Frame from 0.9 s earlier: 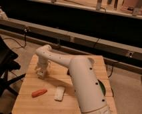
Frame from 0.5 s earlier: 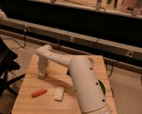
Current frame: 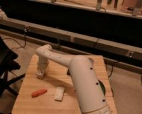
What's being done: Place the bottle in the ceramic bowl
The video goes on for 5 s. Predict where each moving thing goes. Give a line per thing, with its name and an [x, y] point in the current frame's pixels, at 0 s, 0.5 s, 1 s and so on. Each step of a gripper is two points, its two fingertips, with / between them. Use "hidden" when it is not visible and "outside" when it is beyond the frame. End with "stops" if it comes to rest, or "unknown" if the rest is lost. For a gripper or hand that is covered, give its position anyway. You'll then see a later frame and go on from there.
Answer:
small white bottle: [41, 73] [41, 73] [42, 72] [42, 71] [43, 70] [44, 68] [46, 67] [50, 66] [53, 65] [57, 67] [62, 68]
robot's right gripper: [44, 72]/[41, 72] [44, 72]/[42, 71] [45, 71]/[42, 70] [45, 70]/[43, 69] [46, 70]/[43, 69] [47, 69]/[45, 68] [49, 68]/[47, 67] [53, 67]/[51, 66] [57, 66]/[54, 65] [61, 67]/[58, 65] [65, 68]/[63, 67]

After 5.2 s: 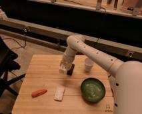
small white bottle: [63, 69] [67, 69] [72, 70] [77, 72] [80, 75] [82, 77] [85, 80] [87, 81] [88, 83] [89, 84] [90, 84]
white plastic cup: [89, 65] [89, 65] [89, 65] [89, 65] hidden hidden [88, 65] [89, 65] [90, 66] [90, 67] [88, 68]
robot's right gripper: [67, 69]/[64, 67] [70, 70]/[67, 68] [74, 71]/[71, 70] [80, 73]/[77, 72] [82, 75]/[79, 73] [85, 77]/[83, 75] [87, 79]/[85, 77] [88, 80]/[86, 78] [90, 81]/[87, 79] [91, 83]/[89, 81] [94, 86]/[86, 79]

